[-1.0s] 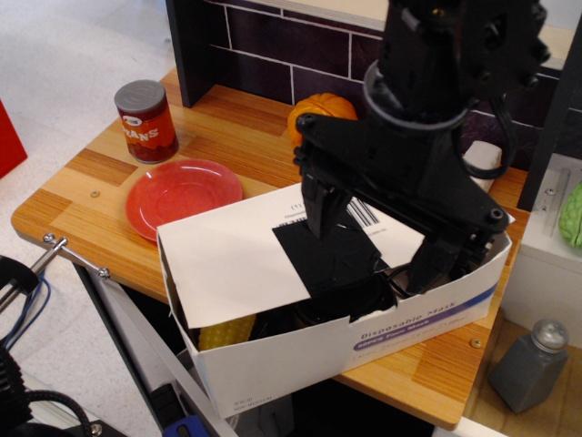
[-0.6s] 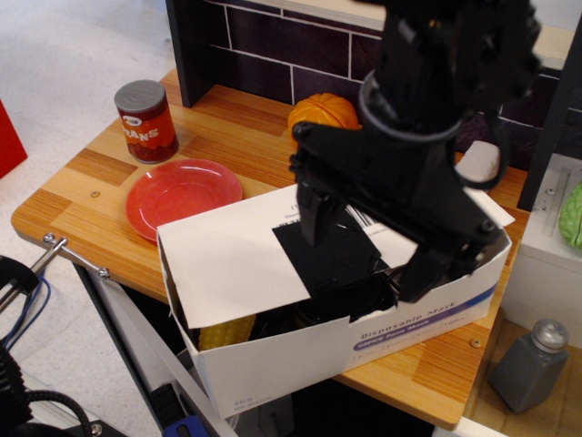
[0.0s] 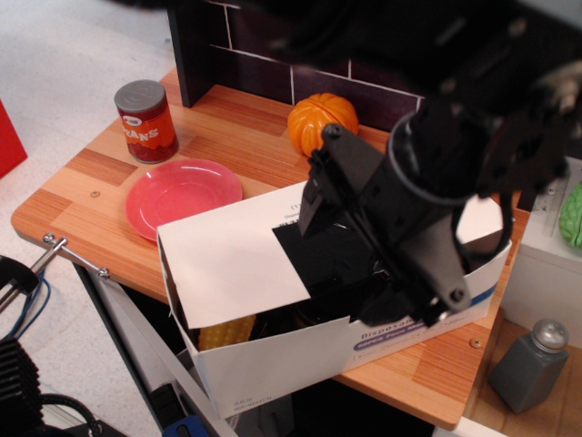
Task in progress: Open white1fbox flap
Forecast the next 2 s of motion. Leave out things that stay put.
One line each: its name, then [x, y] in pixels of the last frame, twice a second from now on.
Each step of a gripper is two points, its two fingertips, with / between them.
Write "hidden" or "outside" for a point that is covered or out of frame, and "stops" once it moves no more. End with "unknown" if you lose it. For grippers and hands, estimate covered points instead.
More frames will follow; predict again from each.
white box flap with black tape: [325, 229] [325, 229] [325, 228] [319, 205] [304, 151]
black robot gripper: [304, 235]/[365, 322] [287, 251]/[335, 337] [277, 227]/[314, 311] [264, 173]/[290, 265] [218, 78]/[224, 168]

